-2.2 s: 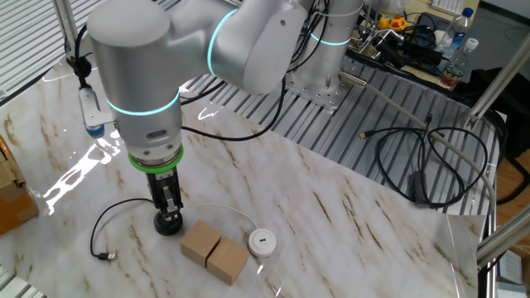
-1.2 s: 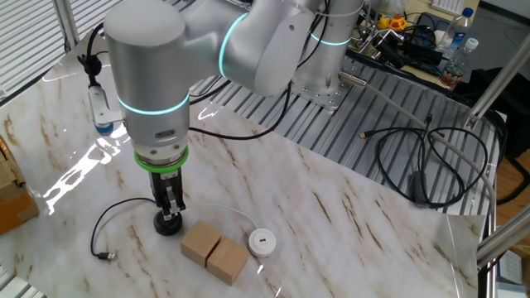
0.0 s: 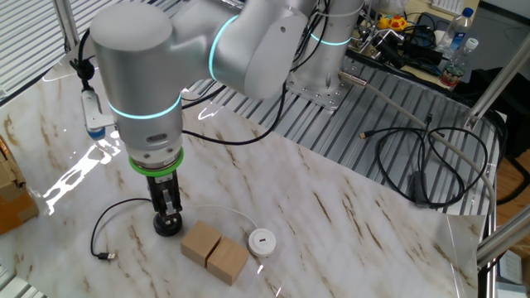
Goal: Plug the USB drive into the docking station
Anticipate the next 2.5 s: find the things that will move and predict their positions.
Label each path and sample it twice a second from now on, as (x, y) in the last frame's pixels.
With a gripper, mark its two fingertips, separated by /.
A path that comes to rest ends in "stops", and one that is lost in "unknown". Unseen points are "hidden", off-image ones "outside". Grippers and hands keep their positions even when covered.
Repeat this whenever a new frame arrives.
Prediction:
black robot gripper: (169, 223)/(174, 209) (172, 209)/(180, 196) (175, 193)/(188, 180) (183, 180)/(200, 165) (197, 166)/(219, 148) (200, 166)/(223, 147)

